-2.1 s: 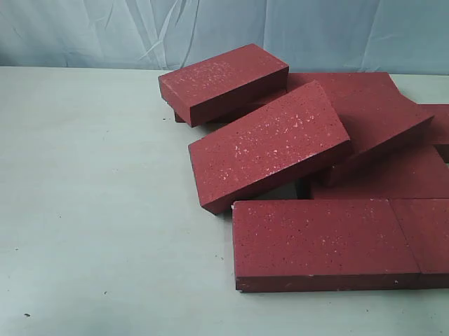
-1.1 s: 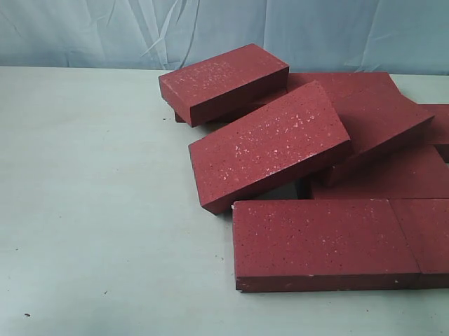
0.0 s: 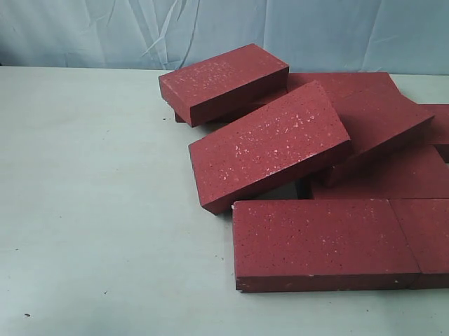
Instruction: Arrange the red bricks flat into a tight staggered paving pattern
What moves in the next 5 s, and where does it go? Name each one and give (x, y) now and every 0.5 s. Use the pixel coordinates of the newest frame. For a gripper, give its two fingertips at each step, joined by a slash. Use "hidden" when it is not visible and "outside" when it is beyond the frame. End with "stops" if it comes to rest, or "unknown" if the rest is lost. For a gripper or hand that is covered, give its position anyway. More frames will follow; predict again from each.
speckled red brick: (271, 147) (271, 147) (271, 147) (271, 147) (271, 147) (271, 147) (271, 147) (266, 148) (220, 163) (189, 172) (189, 172)
robot's right gripper: outside outside outside outside outside (446, 66)/(446, 66) (382, 127)/(382, 127) (324, 130)/(324, 130) (242, 158)/(242, 158) (225, 159)/(225, 159) (280, 135)/(280, 135)

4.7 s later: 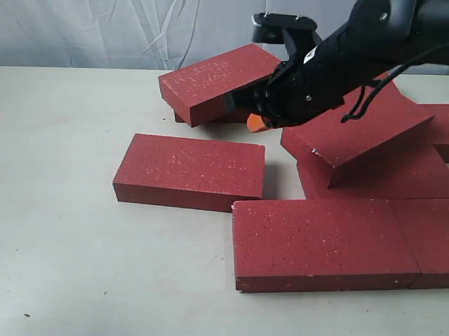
speckled red brick: (189, 172) (189, 172) (189, 172) (189, 172) (189, 172) (189, 172) (189, 172) (189, 173) (188, 173) (174, 176) (145, 181)
red brick: (356, 134) (356, 134) (356, 134) (356, 134) (349, 136) (313, 145) (276, 155) (264, 157) (251, 160) (214, 163) (156, 164)
robot's right gripper: (237, 139)/(237, 139) (318, 129)/(318, 129) (400, 95)/(400, 95) (416, 104)/(416, 104) (402, 97)/(402, 97) (378, 119)/(378, 119) (325, 130)/(325, 130) (234, 147)/(234, 147) (300, 120)/(300, 120) (279, 150)/(279, 150) (225, 181)/(225, 181)

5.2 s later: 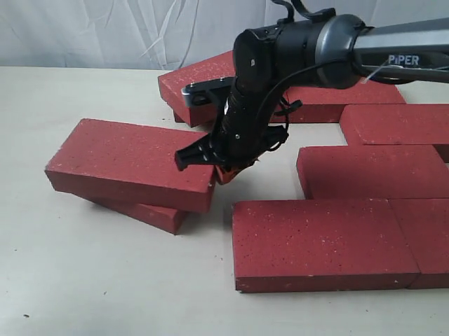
speckled red brick: (132, 183) (116, 181) (116, 181) (116, 181) (116, 181) (116, 181) (117, 184) (117, 184) (130, 199) (144, 213) (139, 192)
red brick: (133, 164) (110, 167) (110, 167) (110, 167) (110, 167) (110, 167) (122, 150) (122, 150) (135, 164) (147, 178) (140, 151)
robot's right gripper: (208, 193)/(208, 193) (169, 204)/(169, 204) (220, 145)/(220, 145) (195, 191)/(195, 191) (143, 207)/(143, 207) (112, 246)/(112, 246) (165, 171)/(165, 171) (137, 207)/(137, 207) (150, 254)/(150, 254) (143, 236)/(143, 236) (131, 197)/(131, 197)

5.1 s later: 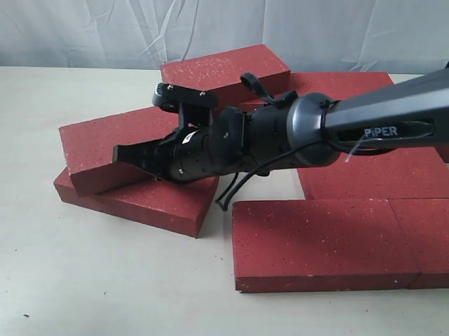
speckled red brick: (138, 188) (137, 205) (136, 222) (136, 219) (137, 202) (140, 199) (140, 225) (138, 256) (121, 246) (124, 260) (124, 260)
red brick: (138, 146) (134, 160) (130, 175) (129, 171) (131, 156) (134, 150) (128, 166) (112, 186) (114, 172) (114, 168) (114, 168)
robot's right gripper: (133, 185)/(133, 185) (135, 223)/(135, 223) (137, 261)/(137, 261) (128, 217)/(128, 217) (132, 182)/(132, 182) (143, 225)/(143, 225) (146, 282)/(146, 282) (85, 300)/(85, 300) (49, 237)/(49, 237) (49, 208)/(49, 208) (95, 157)/(95, 157)

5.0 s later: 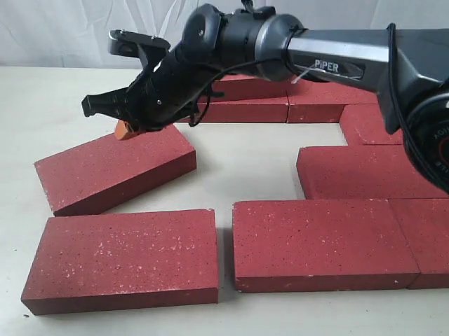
red brick: (114, 168) (114, 168) (134, 168) (171, 165) (205, 156) (227, 142) (232, 136) stops
robot's right gripper: (95, 157)/(95, 157) (122, 146)/(122, 146) (152, 160)/(152, 160) (190, 159)/(190, 159) (229, 151)/(229, 151) (247, 141)/(247, 141) (247, 113)/(247, 113) (228, 124)/(228, 124) (210, 159)/(210, 159) (218, 177)/(218, 177) (222, 173)/(222, 173)

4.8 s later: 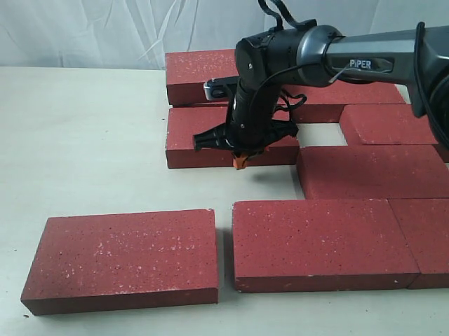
red brick: (232, 136) (231, 136) (231, 135) (231, 135) (232, 134) (234, 134) (239, 135) (268, 134) (277, 134) (281, 134) (285, 134)
robot's right gripper: (223, 175)/(223, 175) (219, 168)/(219, 168) (219, 169)/(219, 169) (190, 148)/(190, 148) (142, 138)/(142, 138) (139, 147)/(139, 147) (152, 150)/(152, 150) (187, 143)/(187, 143) (194, 142)/(194, 142) (174, 129)/(174, 129) (203, 141)/(203, 141)

